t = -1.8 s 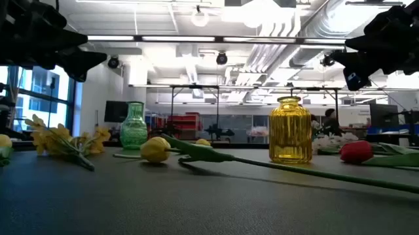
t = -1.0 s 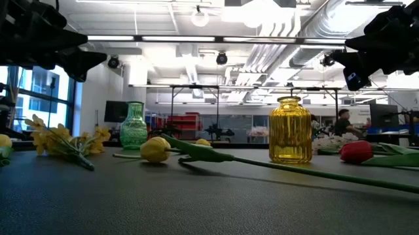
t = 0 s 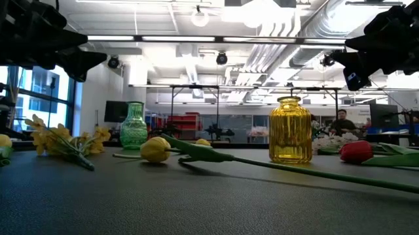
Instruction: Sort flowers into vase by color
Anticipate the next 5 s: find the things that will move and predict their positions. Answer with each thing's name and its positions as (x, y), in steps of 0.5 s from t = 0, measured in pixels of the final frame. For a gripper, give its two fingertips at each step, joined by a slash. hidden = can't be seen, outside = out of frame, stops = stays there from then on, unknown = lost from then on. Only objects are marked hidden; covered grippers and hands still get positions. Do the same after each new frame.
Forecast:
white flower bunch: (347, 144) (347, 144) (347, 144) (347, 144) (347, 144) (347, 144) (347, 144) (346, 144) (333, 118) (305, 53) (290, 16)
left gripper: (107, 57)/(88, 39) (106, 46)/(88, 29) (106, 36)/(88, 19) (106, 27)/(88, 12) (106, 27)/(88, 11) (106, 28)/(87, 11) stops
right gripper: (330, 55)/(345, 42) (336, 55)/(343, 29) (342, 55)/(340, 16) (348, 52)/(340, 1) (346, 87)/(348, 65) (354, 122)/(364, 125) (378, 146)/(392, 150) (378, 151)/(389, 152) (365, 128)/(370, 129) (323, 70)/(326, 72) (293, 22)/(295, 25)

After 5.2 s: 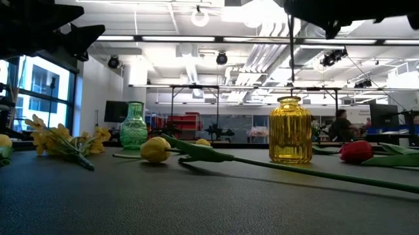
white flower bunch: (288, 8) (288, 9) (276, 23) (264, 47) (259, 57) stops
left gripper: (105, 28)/(84, 10) (104, 25)/(83, 7) (104, 25)/(83, 7) (104, 25)/(83, 6) (104, 24)/(83, 5) (104, 22)/(83, 2) (109, 25)/(91, 6) (136, 39)/(127, 22) (156, 25)/(140, 6) (148, 50)/(146, 36) (140, 75)/(151, 65)
right gripper: (284, 6)/(286, 10) (287, 12)/(289, 16) (274, 39)/(274, 43) (274, 43)/(273, 50) (286, 49)/(285, 59) (307, 57)/(305, 69) (324, 68)/(323, 82) (323, 90)/(326, 99) (317, 86)/(322, 94) (315, 84)/(321, 92) (313, 81)/(319, 90)

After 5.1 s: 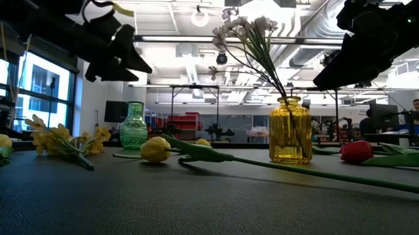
yellow tulip with straight stem: (245, 161) (245, 161) (245, 161) (245, 161) (245, 161) (244, 131) hidden (343, 19) (362, 5) (292, 4) (281, 10)
left gripper: (138, 80)/(152, 71) (156, 94)/(168, 93) (161, 104)/(175, 105) (156, 106)/(167, 106) (144, 106)/(147, 105) (139, 98)/(143, 96) (145, 96)/(148, 93) (148, 95)/(151, 93) (158, 91)/(161, 88) (158, 90)/(161, 87) (158, 88)/(162, 85)
right gripper: (313, 81)/(319, 89) (313, 81)/(319, 89) (318, 82)/(343, 92) (277, 113)/(305, 119) (211, 161)/(217, 164) (229, 133)/(233, 135) outside (314, 6)/(325, 8) outside outside (273, 0)/(275, 0)

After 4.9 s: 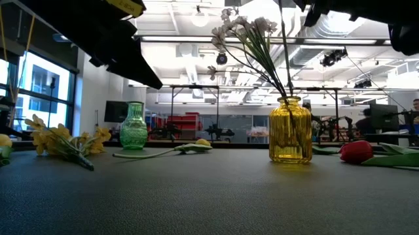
white flower bunch: (257, 60) (257, 60) (258, 61) (258, 61) (258, 61) (258, 61) (257, 57) (256, 52) (255, 46) (254, 40) (251, 40)
yellow tulip with straight stem: (281, 8) (280, 18) (269, 49) (266, 55) (266, 55) (266, 55) (269, 50) (274, 41) (281, 34) (293, 28) (293, 31)
yellow tulip with curved stem: (174, 150) (174, 150) (174, 150) (174, 150) (175, 150) (175, 150) (153, 113) (115, 51) (95, 12) (104, 7) (84, 3)
yellow flower bunch: (67, 143) (67, 143) (67, 143) (67, 143) (67, 143) (67, 143) (64, 143) (60, 143) stops
left gripper: (158, 89)/(162, 86) (157, 85)/(161, 82) (158, 85)/(162, 82) (157, 84)/(161, 81) (166, 110)/(170, 107) (177, 142)/(182, 140) (160, 118)/(166, 116) (126, 55)/(131, 54) (105, 17)/(109, 16) outside outside
right gripper: (274, 0)/(276, 0) (266, 0)/(269, 1) (263, 14)/(266, 24) (289, 10)/(293, 25) (304, 27)/(308, 45) (315, 51)/(317, 70) outside outside outside outside outside

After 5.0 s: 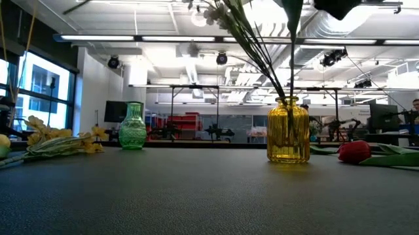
white flower bunch: (251, 40) (251, 42) (253, 51) (257, 55) stops
yellow tulip with straight stem: (293, 31) (271, 35) (259, 61) (264, 63) stops
yellow tulip with curved stem: (84, 3) (52, 2) (50, 3) (63, 4) (140, 8) (162, 9) hidden hidden (292, 8) (270, 13) (275, 14)
left gripper: outside outside outside outside (158, 6)/(164, 4) (165, 7)/(172, 5) outside (199, 12)/(204, 6) (189, 35)/(193, 28) stops
right gripper: outside (272, 24)/(270, 45) (244, 24)/(252, 40) outside outside outside outside outside outside outside outside

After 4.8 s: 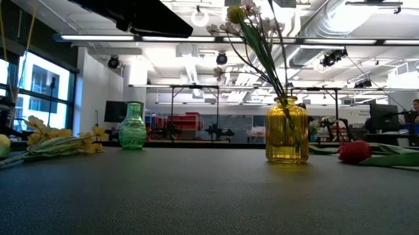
yellow tulip with curved stem: (274, 13) (278, 16) (268, 27) (257, 51) (252, 51) stops
left gripper: (188, 37)/(192, 30) (188, 37)/(192, 29) (188, 37)/(192, 29) (188, 37)/(193, 27) (188, 37)/(193, 27) (188, 36)/(193, 26) (191, 36)/(197, 25) (169, 39)/(175, 30) (145, 52)/(151, 46) (132, 72)/(137, 67) (132, 78)/(138, 74)
right gripper: outside outside (252, 3)/(256, 9) (251, 3)/(257, 14) (257, 0)/(265, 7) (301, 13)/(307, 18) outside outside outside outside outside

